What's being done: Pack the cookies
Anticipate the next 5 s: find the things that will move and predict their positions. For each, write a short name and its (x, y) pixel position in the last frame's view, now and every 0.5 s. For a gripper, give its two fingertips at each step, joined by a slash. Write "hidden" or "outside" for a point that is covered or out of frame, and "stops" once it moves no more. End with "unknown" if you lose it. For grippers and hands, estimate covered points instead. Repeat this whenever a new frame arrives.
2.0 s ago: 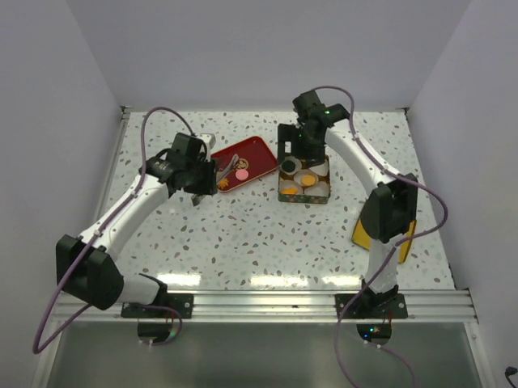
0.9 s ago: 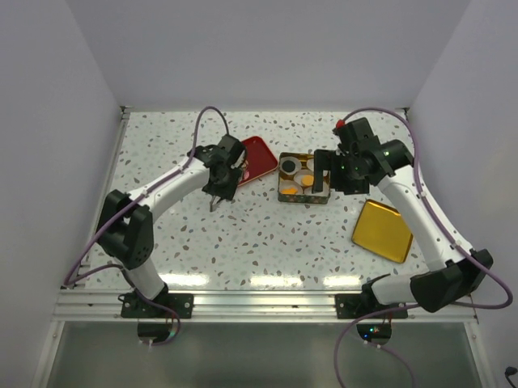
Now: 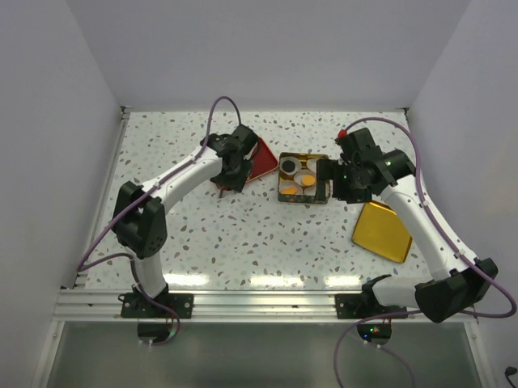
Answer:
metal tongs: (238, 174) (240, 179) (239, 179) (253, 160) (278, 157) (304, 160) (304, 161) (297, 156) (250, 153) (212, 169) (211, 172)
round pink cookie: hidden hidden hidden hidden hidden (318, 154) (315, 159) (313, 165) stops
robot's left gripper: (223, 186)/(236, 191) (225, 191)/(237, 196) (224, 192)/(233, 196) (235, 169)/(244, 172) (273, 167)/(282, 170) (293, 173)/(301, 175) (292, 173)/(303, 176) (289, 169)/(301, 171) (222, 163)/(236, 164) (201, 185)/(215, 188) (201, 187)/(214, 190)
robot's right gripper: (316, 200)/(347, 201) (317, 198)/(348, 199) (319, 198)/(350, 199) (320, 192)/(351, 194) (330, 196)/(362, 200) (341, 208)/(374, 213) (344, 208)/(377, 212) (344, 208)/(377, 213) (339, 213)/(372, 217) (330, 209)/(361, 213) (329, 210)/(360, 214)

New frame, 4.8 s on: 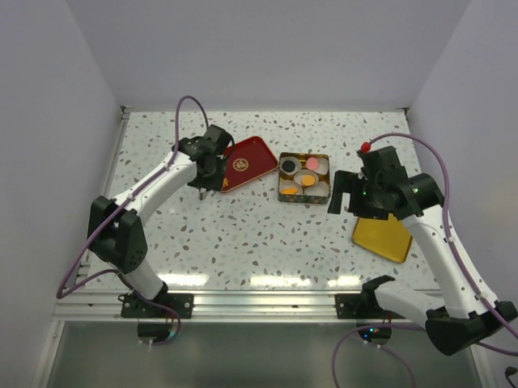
metal tongs: (210, 171) (214, 173) (215, 174) (219, 160) (226, 156) (235, 160) (242, 165) (244, 164) (247, 156) (254, 155) (274, 169)
orange flower-shaped cookie: hidden hidden hidden (246, 163) hidden hidden hidden hidden (255, 156) hidden (298, 162)
robot's left gripper: (199, 187)/(214, 190) (203, 189)/(216, 192) (207, 190)/(216, 192) (213, 174)/(221, 175) (217, 171)/(229, 173) (229, 183)/(240, 187) (228, 177)/(239, 181) (229, 179)/(239, 183) (232, 173)/(240, 176) (242, 166)/(250, 170) (260, 170)/(268, 174)
robot's right gripper: (330, 210)/(361, 214) (328, 208)/(358, 212) (328, 208)/(358, 211) (327, 203)/(358, 206) (328, 194)/(359, 197) (329, 197)/(361, 200) stops

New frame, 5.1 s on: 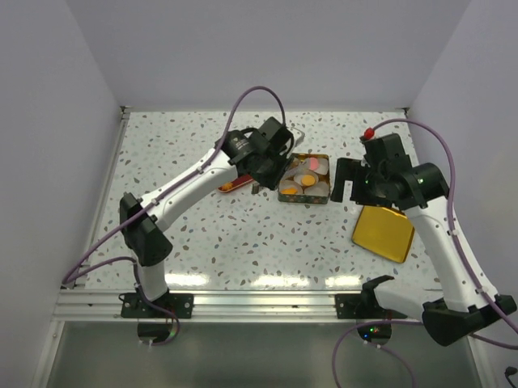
metal tongs: (281, 174) (297, 185) (299, 188) (287, 179) (264, 162) (187, 170) (177, 182) (176, 192) stops
orange flower-shaped cookie: (298, 162) (311, 182) (313, 185) (315, 188) stops
robot's left gripper: (269, 181)/(276, 186) (284, 192)/(291, 198) (285, 198)/(293, 203) (286, 196)/(296, 203) (257, 171)/(269, 175) (172, 182)/(187, 181) (167, 198)/(184, 197) (166, 208)/(186, 207) (166, 178)/(192, 172) (160, 168)/(185, 158) (165, 174)/(189, 163)
robot's right gripper: (333, 197)/(365, 201) (335, 199)/(368, 203) (336, 203)/(368, 207) (336, 204)/(368, 208) (336, 204)/(368, 208) (333, 203)/(365, 207) (331, 205)/(363, 209) (331, 209)/(363, 213) (343, 207)/(374, 214) (346, 208)/(370, 216) (353, 219)/(359, 221)

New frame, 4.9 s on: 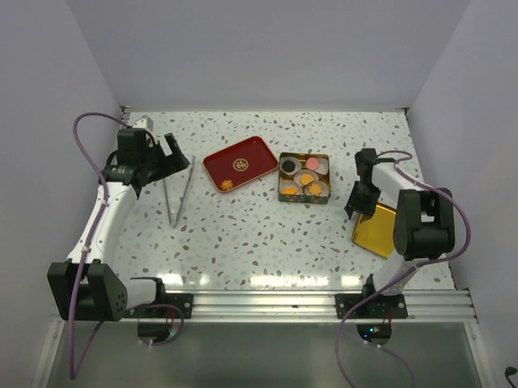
green Christmas lid with gold inside: (383, 230) (382, 230) (364, 189) (321, 98) (289, 72) (270, 83) (262, 93) (258, 100) (257, 114) (262, 129) (272, 146)
robot's left gripper: (163, 173)/(188, 162) (167, 174)/(191, 164) (175, 168)/(197, 157) (202, 135)/(212, 123) (231, 116)/(228, 106) (235, 102)/(225, 96) (247, 98)/(237, 92) (236, 90)/(233, 88) (237, 102)/(235, 101) (245, 114)/(243, 113) (260, 131)/(259, 130)
robot's right gripper: (352, 219)/(361, 222) (357, 222)/(357, 222) (354, 171)/(354, 171) (327, 74)/(327, 75) (307, 67)/(307, 67) (296, 77)/(295, 77) (281, 92)/(281, 92) (288, 90)/(278, 96) (281, 106)/(275, 123) (285, 142)/(293, 156) (301, 145)/(308, 156)

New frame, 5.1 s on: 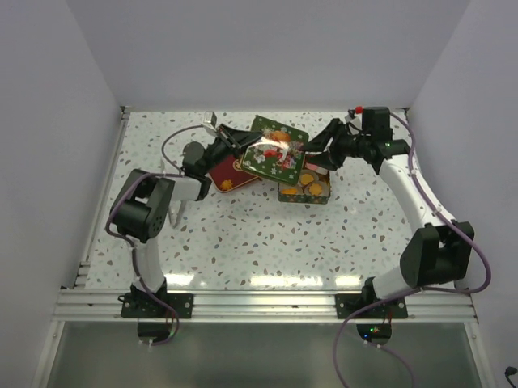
green Christmas lid with gold inside: (274, 150) (282, 161) (285, 160) (287, 158) (291, 158) (296, 160) (301, 166) (303, 170) (304, 171) (307, 171) (307, 174)
robot's left gripper: (262, 135)/(262, 133) (269, 147)/(269, 144) (273, 149)/(273, 146) (272, 148)/(271, 146) (284, 160)/(283, 154) (290, 169)/(290, 163) (291, 176)/(293, 170) (291, 179)/(294, 174) (281, 172)/(285, 164) (273, 178)/(278, 169) (271, 178)/(277, 170)
robot's right gripper: (301, 149)/(308, 161) (312, 171)/(323, 182) (307, 167)/(316, 178) (309, 157)/(311, 161) (313, 156)/(315, 160) (319, 154)/(321, 158) (325, 164)/(327, 167) (327, 174)/(328, 177) (328, 169)/(329, 172) (329, 171)/(330, 174) (330, 174)/(331, 178)

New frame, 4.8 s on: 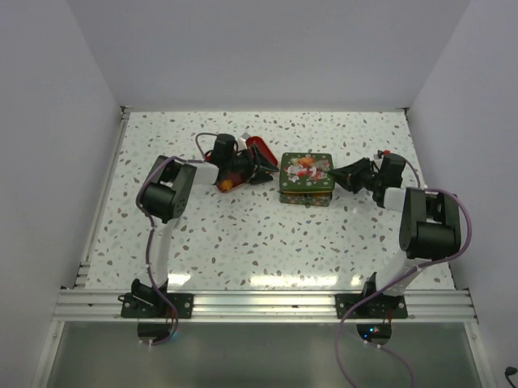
green Christmas lid with gold inside: (307, 173) (308, 177) (305, 183) (303, 183) (303, 183) (305, 183) (307, 182) (310, 182) stops
robot's left gripper: (272, 178)/(278, 170) (269, 177)/(276, 170) (269, 177)/(276, 170) (270, 181)/(278, 174) (272, 181)/(280, 174) (275, 179)/(283, 173) (282, 175)/(290, 169) (286, 177)/(294, 171) (288, 176)/(296, 170) (289, 173)/(298, 167) (291, 172)/(301, 165)
robot's right gripper: (330, 173)/(331, 176) (332, 178)/(333, 181) (334, 185)/(338, 193) (341, 189)/(346, 197) (349, 194)/(349, 195) (345, 201)/(345, 201) (338, 197)/(338, 197) (337, 196)/(337, 196) stops

